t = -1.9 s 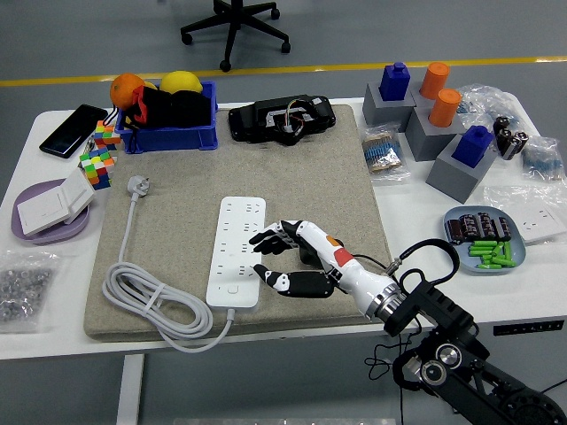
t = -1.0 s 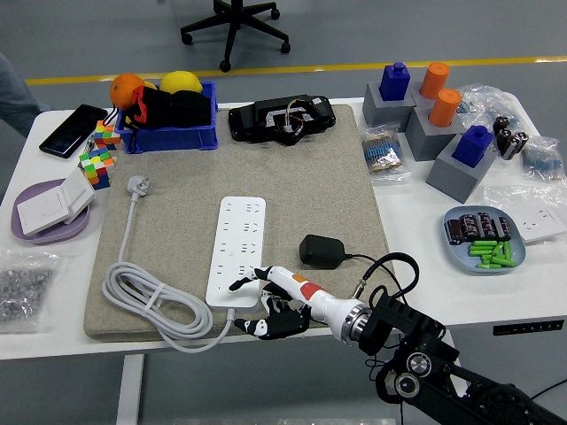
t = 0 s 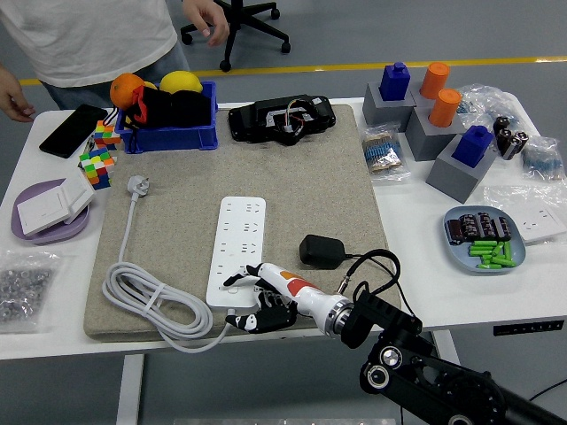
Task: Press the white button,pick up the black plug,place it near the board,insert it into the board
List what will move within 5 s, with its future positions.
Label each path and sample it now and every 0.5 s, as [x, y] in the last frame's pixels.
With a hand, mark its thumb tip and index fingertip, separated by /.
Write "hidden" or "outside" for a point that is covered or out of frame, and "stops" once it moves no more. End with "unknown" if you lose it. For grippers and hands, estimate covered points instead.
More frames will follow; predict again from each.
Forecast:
robot hand: [226, 319]/[224, 284] [232, 320]/[230, 286] [235, 320]/[233, 287] [235, 322]/[232, 288] [231, 324]/[227, 287] [227, 306]/[224, 268] [265, 267]/[264, 233] [291, 250]/[293, 221] [303, 260]/[308, 236] [312, 264]/[320, 237] [316, 268]/[321, 238]
human hand on the left: [33, 111]/[32, 120] [83, 76]/[83, 83] [95, 78]/[94, 87] [84, 89]/[83, 98] [77, 92]/[77, 101] [80, 90]/[80, 98] [110, 66]/[110, 76] [131, 54]/[129, 63] [128, 56]/[126, 64] [121, 57]/[118, 65] [121, 56]/[118, 64]
human hand on the right: [206, 35]/[211, 45] [232, 69]/[240, 72] [256, 83]/[265, 83] [245, 75]/[253, 77] [239, 59]/[248, 61] [233, 62]/[249, 64] [219, 149]/[262, 160] [213, 206]/[270, 216] [217, 213]/[268, 215] stops

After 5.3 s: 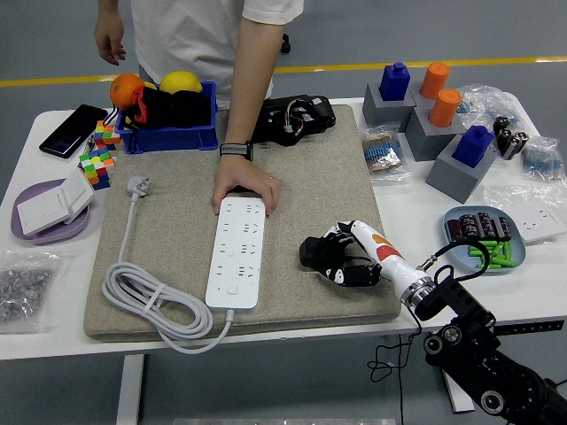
black power adapter plug: [322, 253] [321, 257] [310, 251] [287, 246] [271, 248] [263, 253] [256, 258] [254, 260] [254, 263] stops
robot hand: [318, 269]/[322, 239] [319, 271]/[323, 242] [310, 266]/[308, 241] [288, 262]/[280, 239] [272, 264]/[264, 242] [263, 268]/[256, 247] [256, 272]/[249, 251] [255, 274]/[247, 253] [255, 277]/[248, 258] stops
human hand on the left: [120, 57]/[118, 65] [122, 58]/[120, 66] [114, 68]/[113, 74] [96, 93]/[83, 100] [80, 107]/[57, 113] [65, 113]/[37, 120] [51, 124]/[22, 142] stops

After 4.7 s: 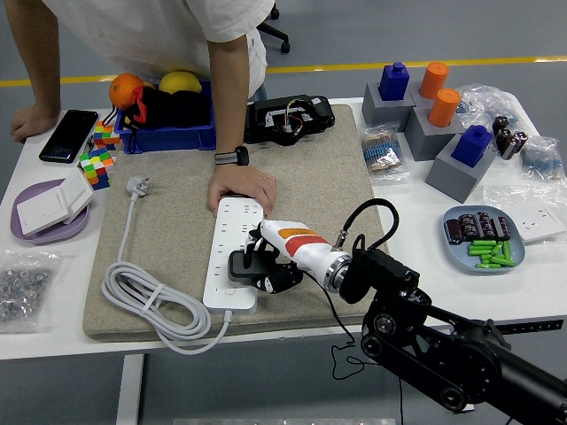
robot hand: [252, 281]/[246, 265] [252, 277]/[249, 260] [250, 277]/[247, 259] [251, 276]/[248, 258] [253, 278]/[250, 260] [256, 280]/[254, 262] [259, 282]/[258, 264] [257, 284]/[256, 267] [252, 284]/[248, 263] [252, 283]/[251, 260] [249, 280]/[241, 248]

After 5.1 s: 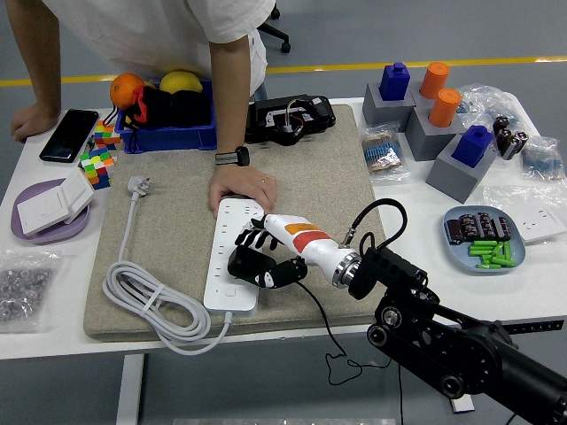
robot hand: [248, 279]/[237, 243] [249, 279]/[237, 244] [246, 278]/[233, 244] [242, 277]/[227, 247] [242, 279]/[227, 250] [248, 278]/[233, 249] [252, 278]/[236, 250] [252, 280]/[237, 253] stops

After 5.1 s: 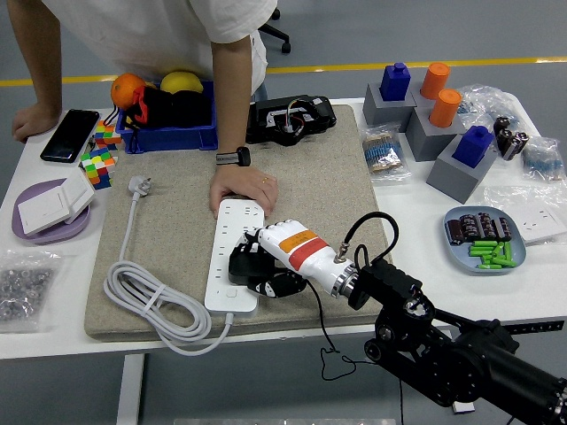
robot hand: [249, 286]/[234, 256] [249, 286]/[234, 255] [243, 294]/[225, 233] [237, 282]/[223, 215] [277, 260]/[275, 190] [339, 235]/[346, 177] [398, 214]/[411, 178] [415, 200]/[430, 166] [424, 191]/[439, 156] [428, 189]/[443, 155] [430, 184]/[444, 152]
human hand on the right: [217, 218]/[267, 217] [216, 218]/[266, 216] [214, 217]/[266, 215] [214, 216]/[266, 213] [234, 150]/[274, 148] outside outside outside outside outside outside

